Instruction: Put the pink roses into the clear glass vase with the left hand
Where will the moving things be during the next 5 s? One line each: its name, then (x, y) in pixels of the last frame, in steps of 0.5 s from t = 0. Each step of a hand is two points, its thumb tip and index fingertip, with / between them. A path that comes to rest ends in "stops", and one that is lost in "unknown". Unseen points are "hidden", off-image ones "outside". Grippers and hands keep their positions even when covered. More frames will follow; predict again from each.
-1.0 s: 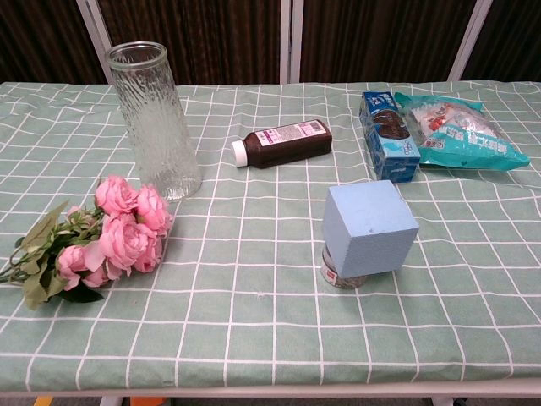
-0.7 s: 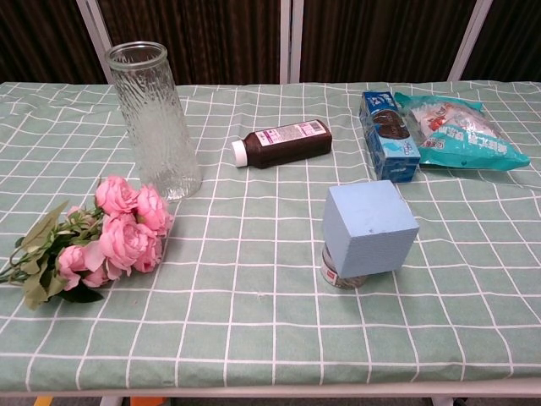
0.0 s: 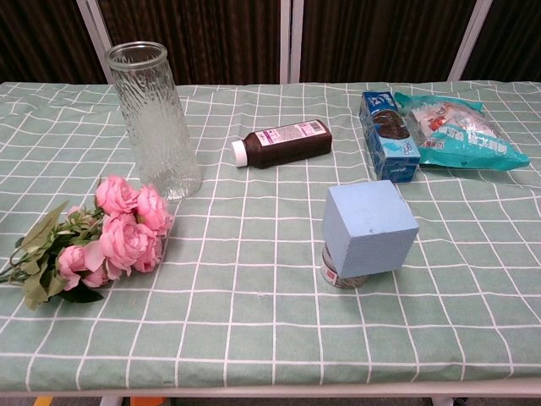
pink rose bouquet: (91, 242) (91, 242) (91, 242) (91, 242) (91, 242) (83, 266) (61, 214) (23, 108) (27, 20) (55, 5) (32, 12)
left robot hand: outside (22, 273)/(58, 165) (57, 275)/(97, 174) (106, 270)/(133, 172) (114, 271)/(134, 178) (118, 277)/(129, 208) (113, 263)/(122, 197) outside outside outside outside

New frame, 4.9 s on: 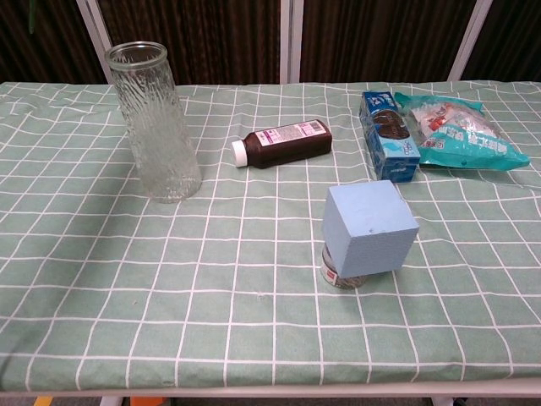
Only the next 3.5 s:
pink rose bouquet: (32, 12) hidden hidden (103, 15) (113, 28) (130, 39) (137, 44) (137, 44)

